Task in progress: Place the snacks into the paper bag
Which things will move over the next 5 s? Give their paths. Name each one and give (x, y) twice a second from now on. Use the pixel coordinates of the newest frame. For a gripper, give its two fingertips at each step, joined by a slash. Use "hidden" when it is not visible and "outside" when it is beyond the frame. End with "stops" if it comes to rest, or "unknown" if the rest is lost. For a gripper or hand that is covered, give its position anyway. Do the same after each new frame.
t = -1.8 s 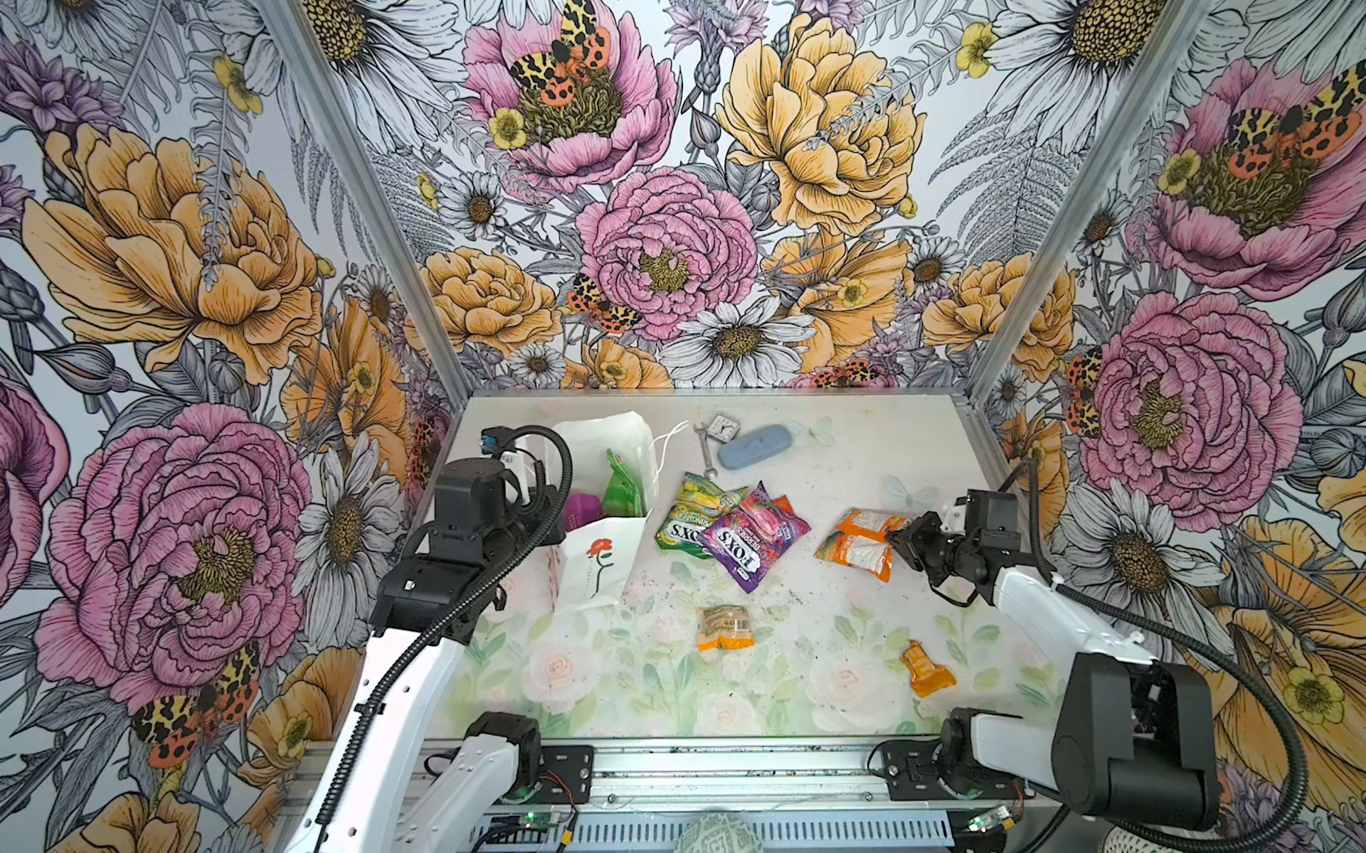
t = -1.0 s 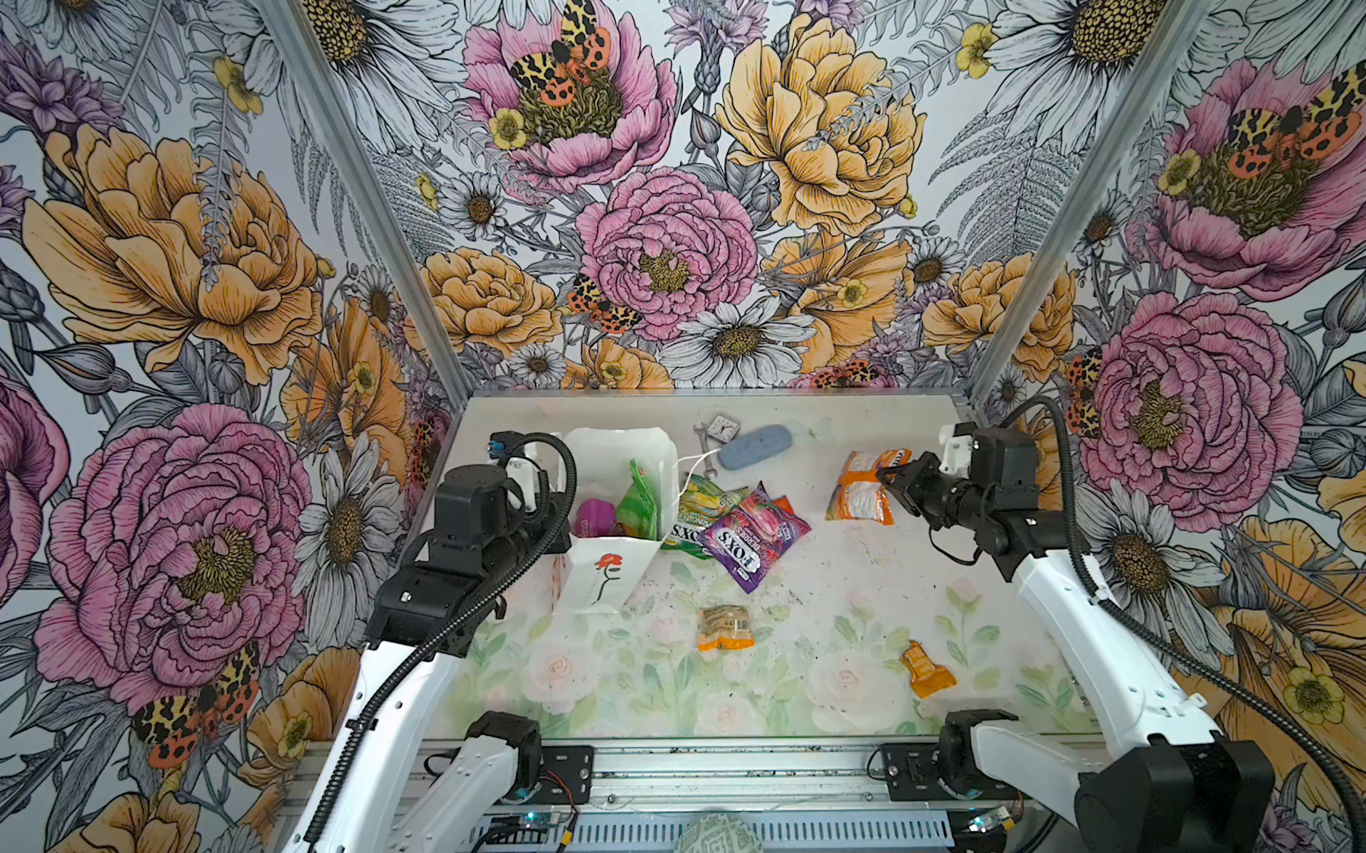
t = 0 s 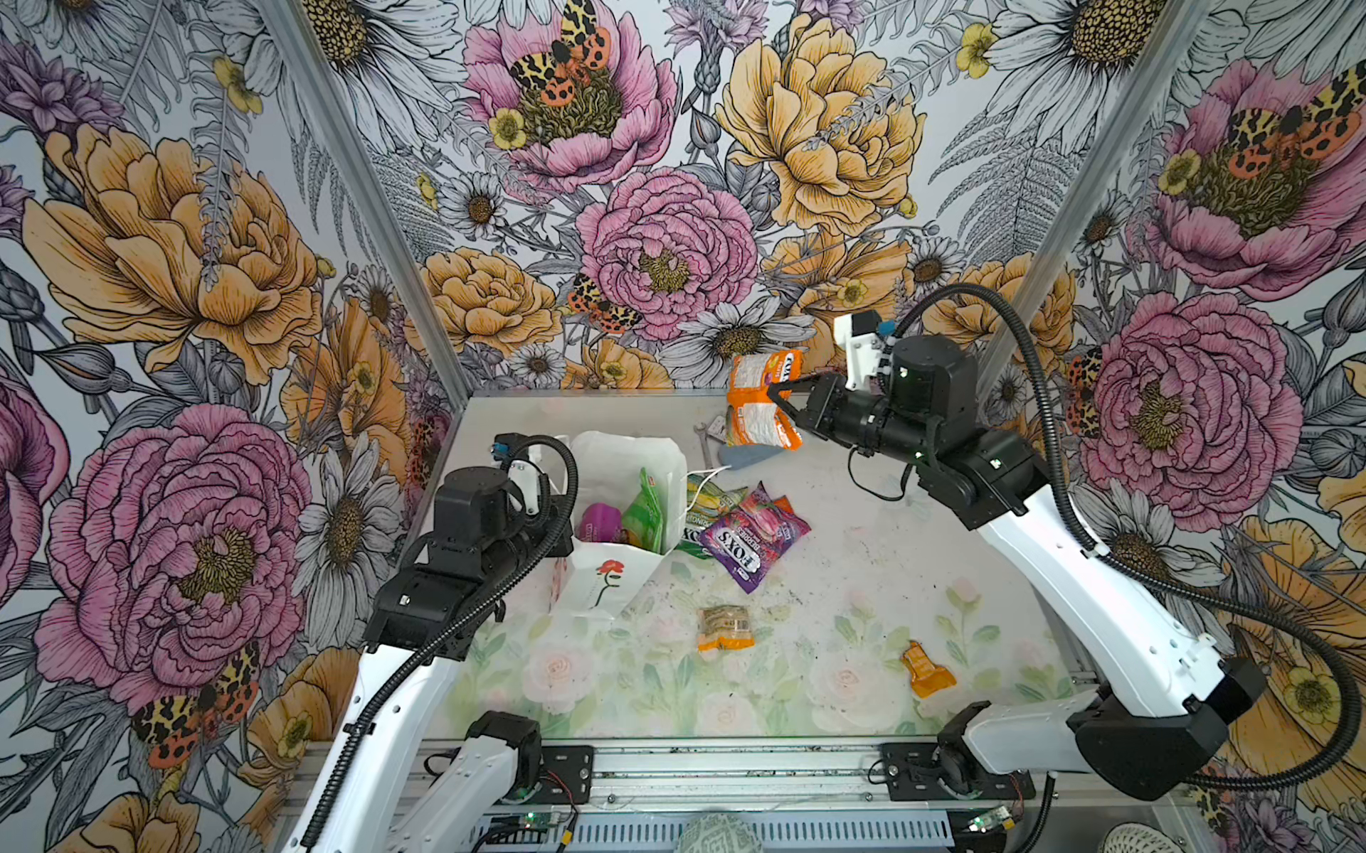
orange and white snack packet: (764, 399) (677, 431) (639, 479) (625, 501) (613, 510) (606, 518) (603, 520) (601, 523) (595, 531) stops
robot's right gripper: (770, 391)/(771, 391) (685, 423)/(686, 423) (640, 470)/(641, 470) (625, 492)/(627, 492) (611, 500)/(612, 500) (599, 516)/(600, 516) (589, 520)/(590, 521) (584, 527)/(586, 527) (578, 524)/(588, 527) (587, 503)/(601, 506) (642, 455)/(661, 457)

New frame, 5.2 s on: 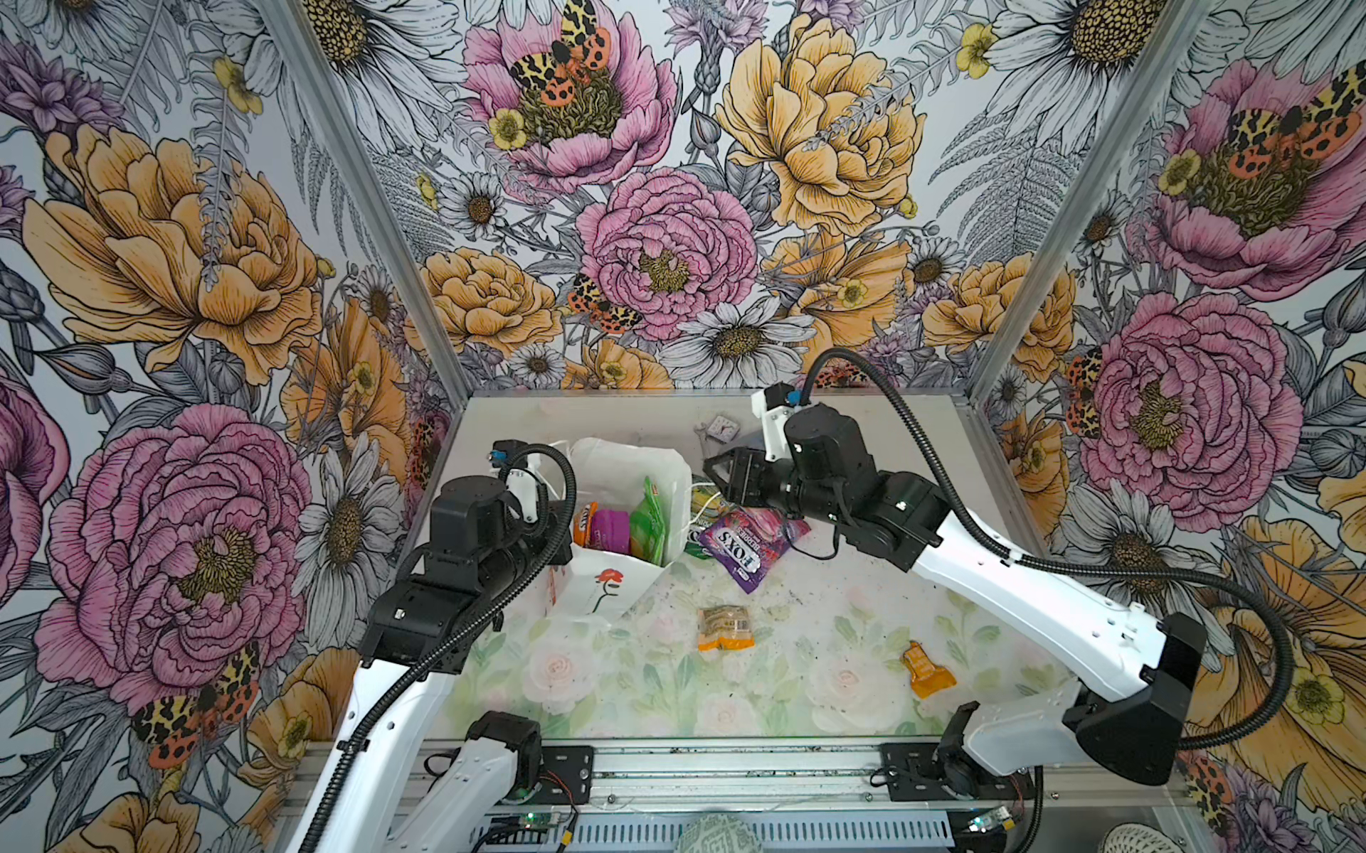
purple Fox's candy packet: (753, 537) (753, 537) (753, 537) (754, 540) (771, 540) (793, 535) (791, 534) (783, 511) (781, 501) stops
robot's right gripper: (706, 464)/(727, 466) (779, 488)/(804, 497) (735, 529)/(767, 539) (717, 532)/(751, 539) (757, 550)/(792, 556) (807, 537)/(842, 551) (787, 562)/(810, 586) (800, 534)/(808, 549) (811, 521)/(823, 539) (798, 509)/(816, 528) (816, 498)/(840, 506)

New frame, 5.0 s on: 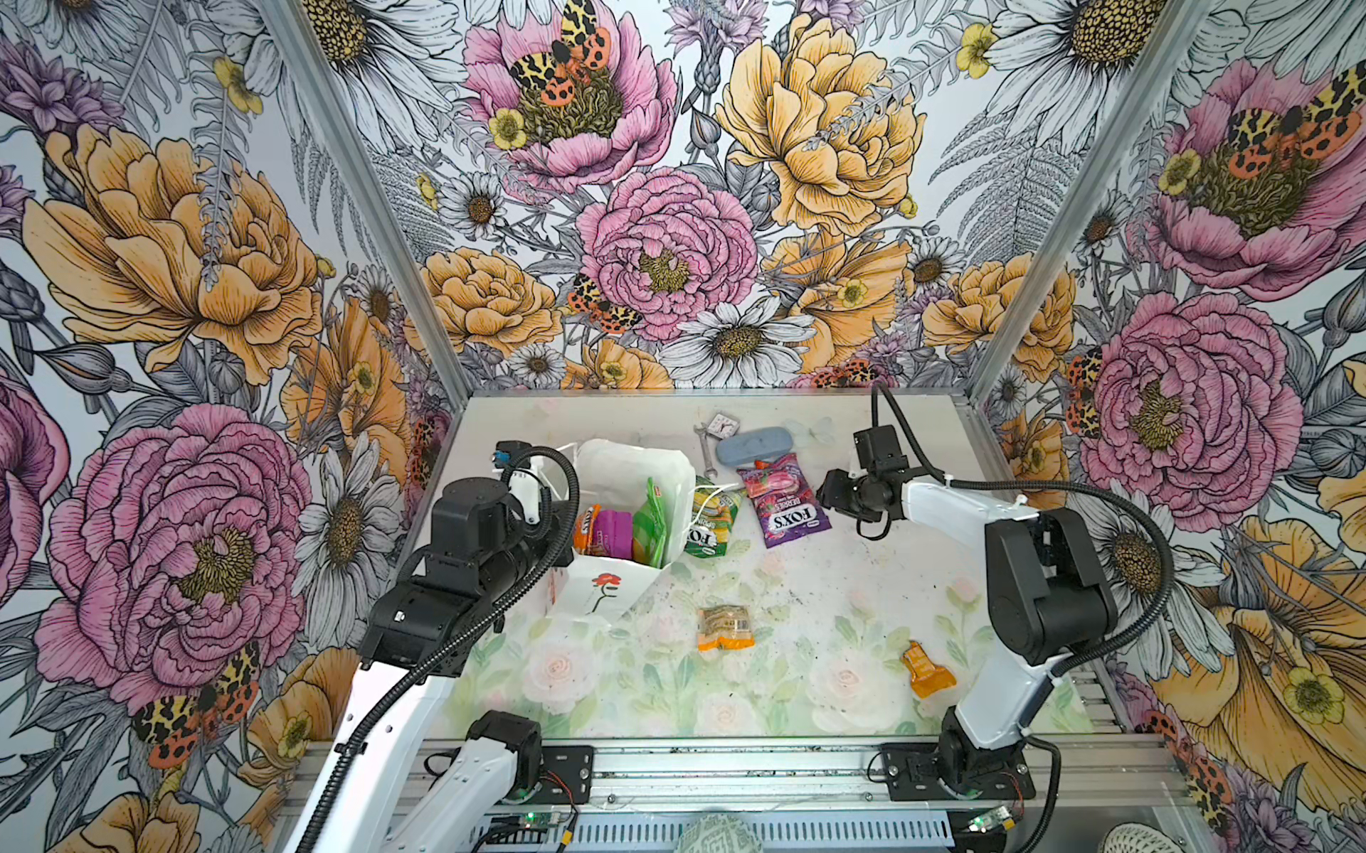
purple Fox's candy packet: (785, 499) (788, 499) (790, 499) (799, 498) (820, 480) (781, 414) (719, 402) (666, 472) (635, 522) (632, 541) (627, 552)
robot's right gripper: (818, 495)/(842, 503) (799, 510)/(826, 516) (806, 514)/(807, 514) (822, 503)/(822, 503) (832, 470)/(833, 470) (811, 391)/(812, 391) (732, 373)/(732, 373) (669, 442)/(669, 441) (647, 475)/(648, 474) (630, 504)/(631, 504) (605, 524)/(605, 523)

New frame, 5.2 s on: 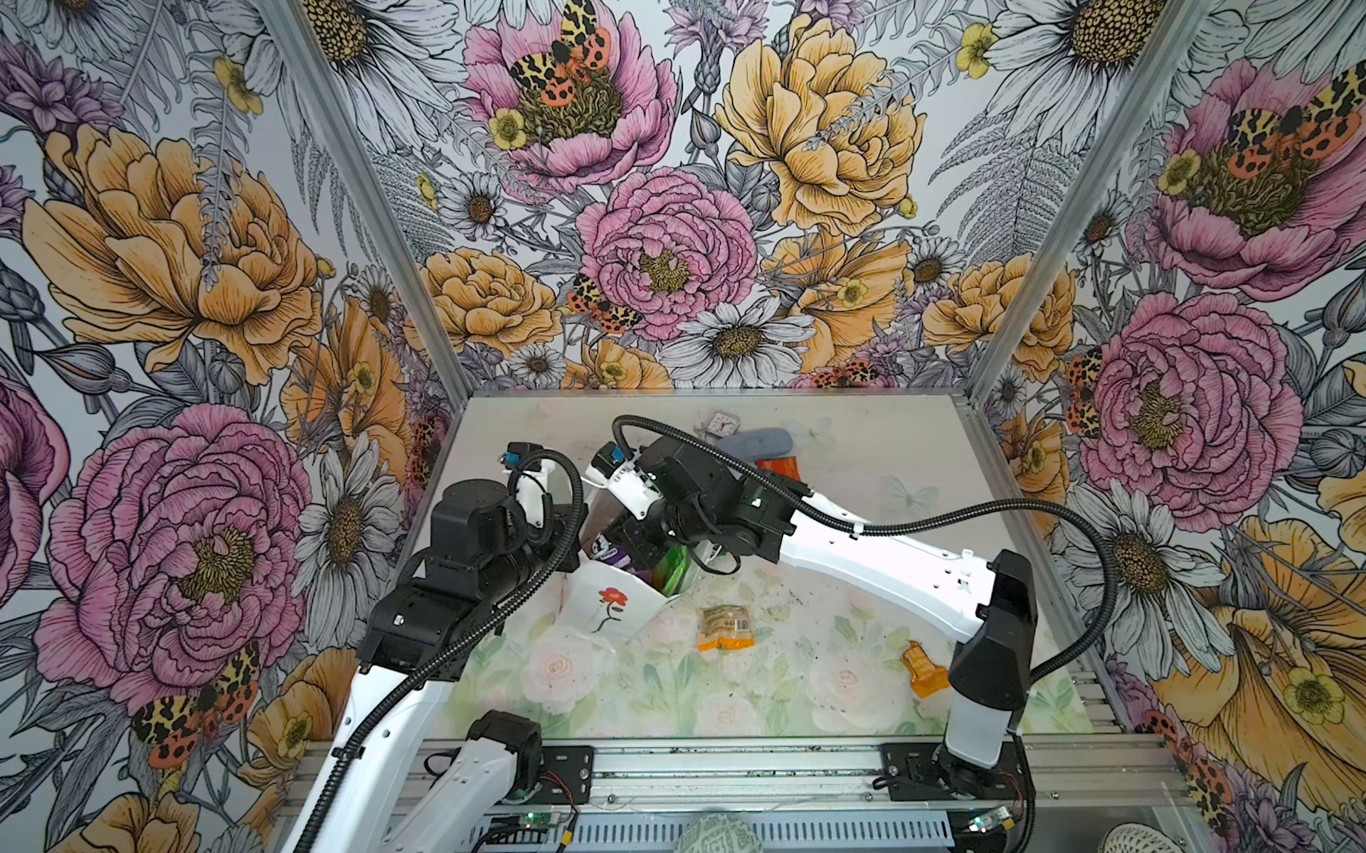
purple Fox's candy packet: (625, 554) (630, 556) (643, 558) (652, 558) (658, 556) (664, 554) stops
robot's right gripper: (608, 533)/(609, 533) (609, 531)/(609, 531) (646, 550)/(646, 550) (654, 556)/(655, 556) (667, 565)/(667, 564) (667, 566)/(679, 554) (703, 511)/(721, 500) (777, 474)/(803, 473) (816, 482)/(839, 497) (786, 500)/(805, 517) (744, 512)/(761, 527)

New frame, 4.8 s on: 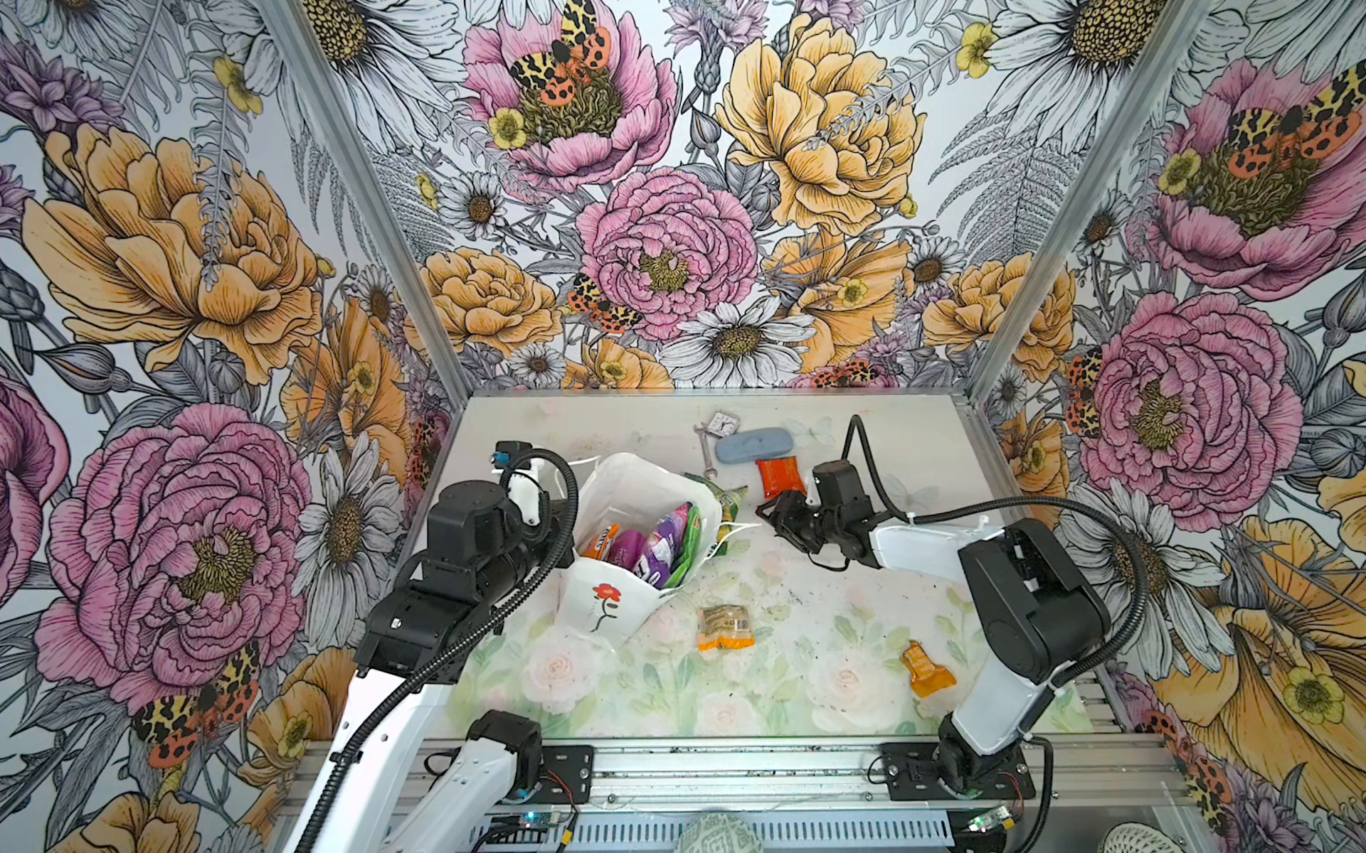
green and yellow Fox's candy packet: (711, 518) (711, 518) (708, 517) (708, 518) (723, 528) (746, 536) (765, 515) (777, 447) (741, 441) (673, 494) (651, 522)
robot's right gripper: (759, 511)/(776, 527) (731, 506)/(748, 521) (715, 506)/(732, 520) (715, 511)/(721, 516) (736, 524)/(742, 529) (769, 527)/(775, 533) (785, 514)/(791, 520) (802, 426)/(807, 432) (758, 422)/(764, 427) (682, 476)/(689, 479) (662, 497)/(670, 500)

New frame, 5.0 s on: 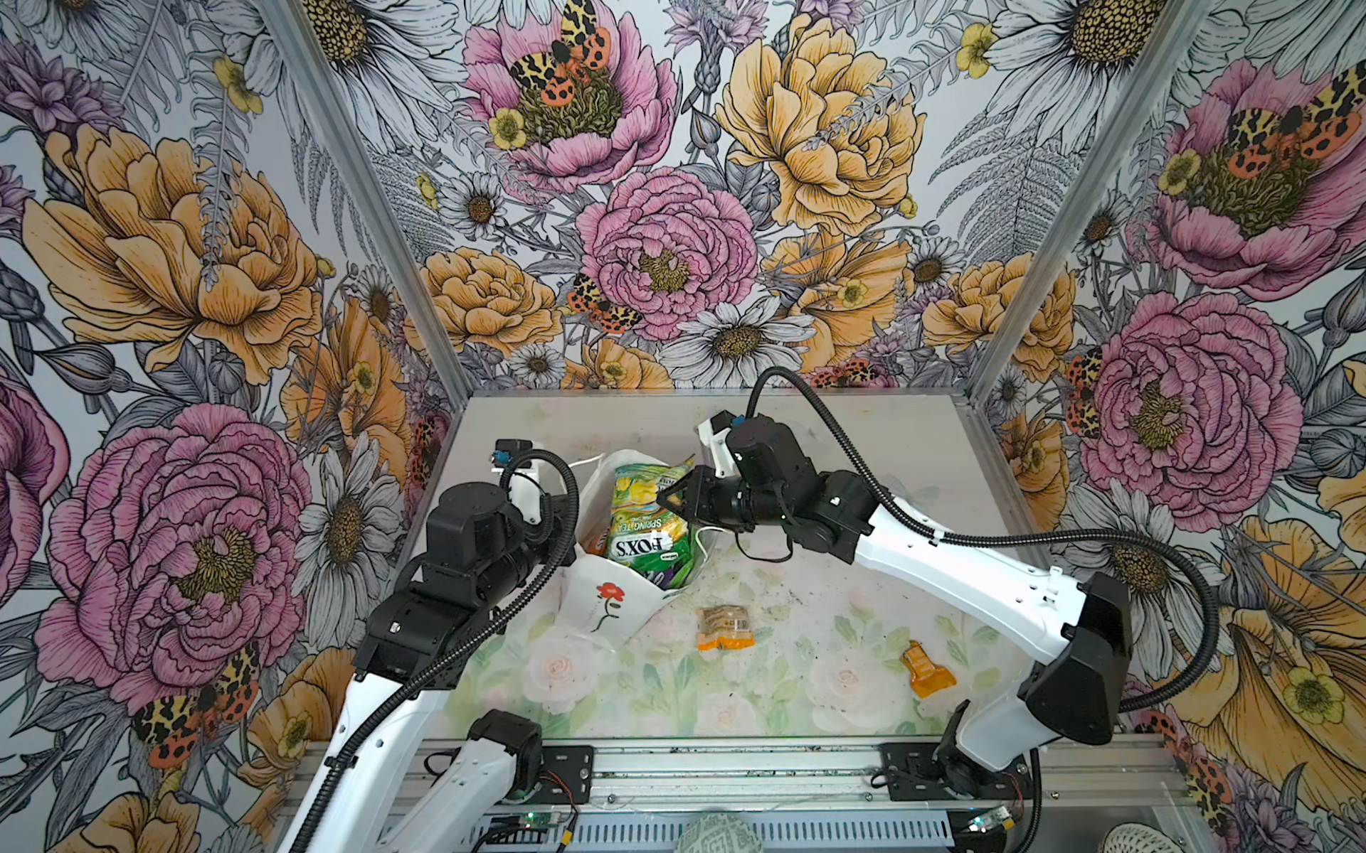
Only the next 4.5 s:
white paper bag with rose print: (634, 544) (634, 544) (634, 544) (634, 544) (634, 544) (633, 544) (629, 543) (640, 538) (673, 524) (711, 507)
orange and white snack packet: (600, 542) (598, 541) (597, 540) (595, 539) (594, 538) (593, 537) (593, 536) (606, 529) (636, 512) (671, 492)
purple Fox's candy packet: (662, 548) (662, 548) (663, 548) (664, 547) (664, 545) (664, 543) (661, 540) (665, 529) (691, 507) (726, 481)
green and yellow Fox's candy packet: (651, 522) (641, 527) (630, 532) (623, 534) (622, 532) (621, 531) (620, 530) (627, 521) (654, 500) (690, 475)
robot's left gripper: (573, 499)/(575, 499) (575, 499)/(578, 499) (576, 499)/(578, 500) (576, 499)/(578, 500) (576, 499)/(578, 499) (575, 498)/(578, 498) (577, 497)/(579, 497) (588, 498)/(588, 498) (634, 473)/(634, 473) (649, 454)/(649, 454)
robot's right gripper: (662, 497)/(670, 500) (655, 501)/(664, 503) (631, 517)/(641, 518) (636, 501)/(656, 503) (698, 506)/(719, 506) (702, 538)/(728, 539) (692, 536)/(703, 536) (694, 524)/(695, 524) (746, 454)/(746, 454) (757, 458)/(758, 458)

